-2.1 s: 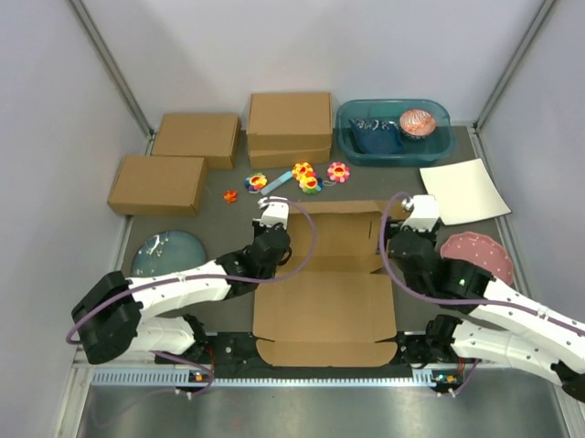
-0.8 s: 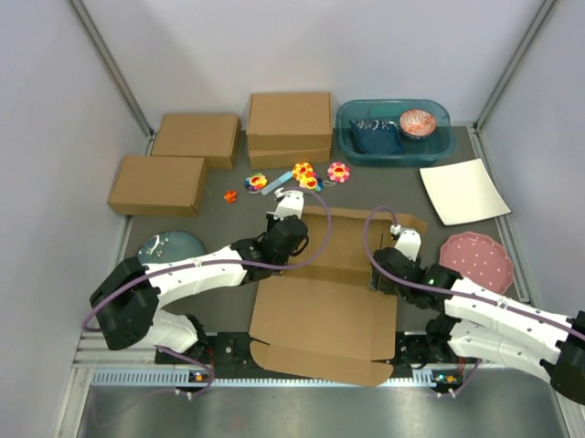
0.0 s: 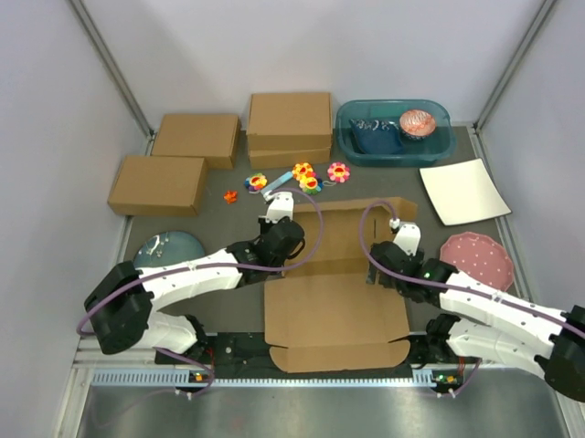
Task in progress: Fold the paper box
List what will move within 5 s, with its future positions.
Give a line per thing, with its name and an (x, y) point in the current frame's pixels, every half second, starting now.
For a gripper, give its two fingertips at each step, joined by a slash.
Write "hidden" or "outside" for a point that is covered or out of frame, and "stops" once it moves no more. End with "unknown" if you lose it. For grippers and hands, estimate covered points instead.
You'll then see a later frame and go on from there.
brown cardboard box: (341, 283) (339, 284) (338, 287) (336, 288) (335, 288) (333, 288) (329, 288) stops
robot's right gripper: (373, 270)/(400, 273) (370, 256)/(385, 257) (365, 260)/(365, 260) (351, 260)/(373, 252) (404, 228)/(430, 234) (403, 242)/(413, 245) (399, 243)/(399, 243) (379, 245)/(379, 245) (354, 250)/(367, 249) (377, 232)/(403, 232) (399, 238)/(415, 245)

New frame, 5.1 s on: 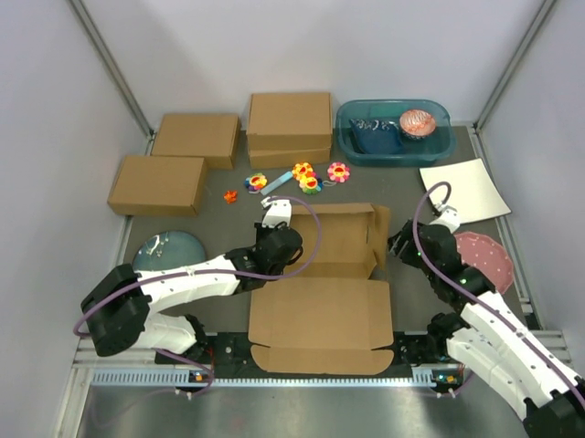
robot's right gripper: (391, 239)/(409, 246) (369, 232)/(388, 235) (361, 232)/(381, 233) (359, 227)/(375, 225) (356, 221)/(364, 221) (364, 224)/(367, 224) (361, 231)/(366, 230) (355, 243)/(372, 241) (367, 249)/(369, 248) (362, 254)/(370, 253) (362, 256)/(375, 254)

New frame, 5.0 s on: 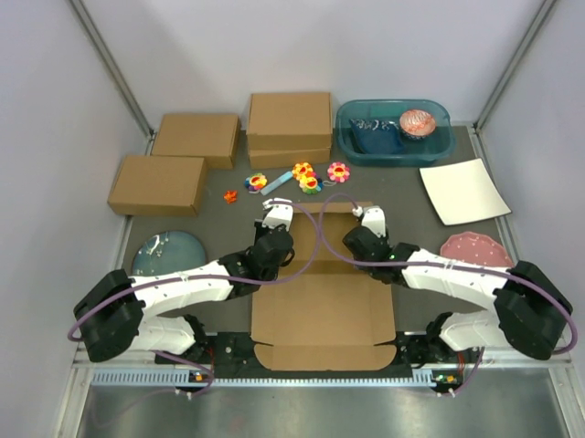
brown cardboard box: (324, 286) (324, 287) (326, 287) (326, 287) (326, 284) (325, 266) (326, 261) stops
robot's left gripper: (273, 224)/(273, 224) (274, 225)/(274, 225) (274, 226)/(274, 226) (275, 226)/(275, 226) (275, 224)/(275, 224) (277, 204)/(277, 204) (271, 213)/(271, 213) (273, 210)/(273, 210) (273, 210)/(273, 210) (265, 215)/(284, 219) (273, 214)/(298, 225)
robot's right gripper: (361, 256)/(375, 254) (361, 236)/(378, 235) (371, 231)/(373, 231) (373, 233)/(374, 233) (375, 233)/(375, 233) (374, 214)/(374, 214) (362, 217)/(387, 218) (375, 216)/(402, 217) (370, 186)/(394, 193) (358, 189)/(379, 194) (359, 191)/(380, 196)

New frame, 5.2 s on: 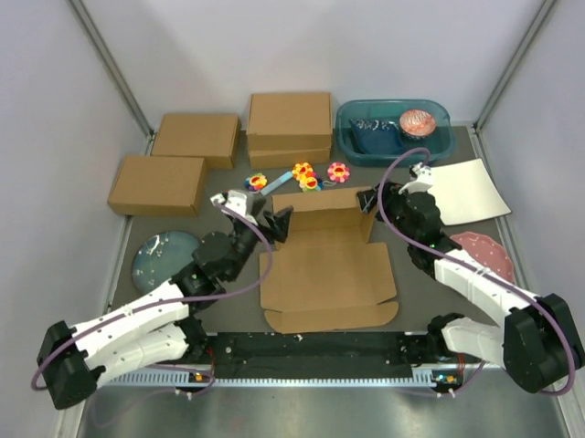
robot's left gripper: (264, 199)/(289, 206) (272, 203)/(287, 201) (278, 205)/(286, 204) (282, 204)/(289, 203) (282, 204)/(290, 203) (283, 204)/(291, 203) (281, 207)/(293, 205) (282, 203)/(289, 202) (283, 201)/(289, 200) (269, 203)/(286, 199) (238, 196)/(257, 191)
robot's right gripper: (360, 193)/(381, 197) (360, 195)/(380, 199) (364, 198)/(381, 201) (367, 204)/(383, 207) (369, 204)/(391, 209) (377, 205)/(385, 207) (378, 205)/(385, 207) (377, 207)/(385, 209) (378, 205)/(385, 207) (383, 202)/(403, 209) (342, 199)/(373, 187)

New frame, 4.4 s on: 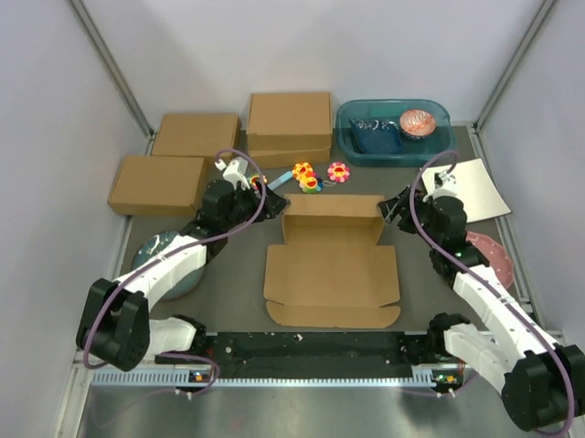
brown cardboard box: (332, 261) (332, 260) (332, 260) (332, 260) (333, 259) (317, 247) (310, 215) (326, 160) (381, 190) (377, 214) (372, 227)
robot's left gripper: (272, 204)/(287, 200) (245, 191)/(266, 187) (216, 244)/(232, 238) (213, 251)/(229, 243) (213, 252)/(229, 244) (212, 252)/(228, 244) (202, 226)/(219, 218) (177, 197)/(193, 191) (212, 220)/(226, 214) (248, 240)/(259, 240) (307, 295)/(314, 305)
robot's right gripper: (381, 203)/(400, 210) (357, 191)/(387, 185) (334, 222)/(351, 199) (326, 222)/(334, 200) (337, 202)/(341, 190) (338, 192)/(338, 192) (385, 152)/(385, 152) (391, 216)/(391, 216) (385, 243)/(385, 243) (379, 251)/(379, 251) (375, 266)/(375, 266)

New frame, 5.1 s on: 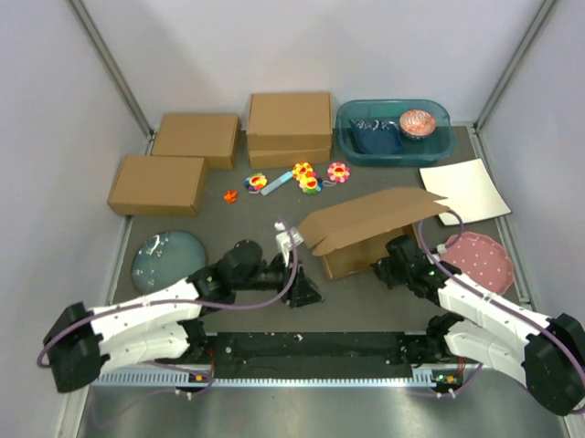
brown cardboard box: (370, 231) (370, 223) (376, 225) (382, 223) (382, 216) (381, 213) stops
robot's left gripper: (318, 287)/(325, 297) (344, 229)/(358, 235) (329, 217)/(345, 219) (331, 206)/(347, 208) (330, 225)/(345, 227) (316, 248)/(330, 251) (262, 213)/(282, 209) (254, 173)/(274, 174) (270, 170)/(286, 177) (277, 162)/(292, 170) (275, 181)/(290, 187)
robot's right gripper: (374, 266)/(374, 266) (371, 270)/(371, 270) (364, 278)/(372, 289) (363, 252)/(379, 260) (375, 231)/(394, 235) (371, 194)/(389, 198) (372, 182)/(391, 186) (371, 231)/(388, 232) (373, 233)/(389, 232) (378, 233)/(396, 231) (380, 232)/(398, 230)

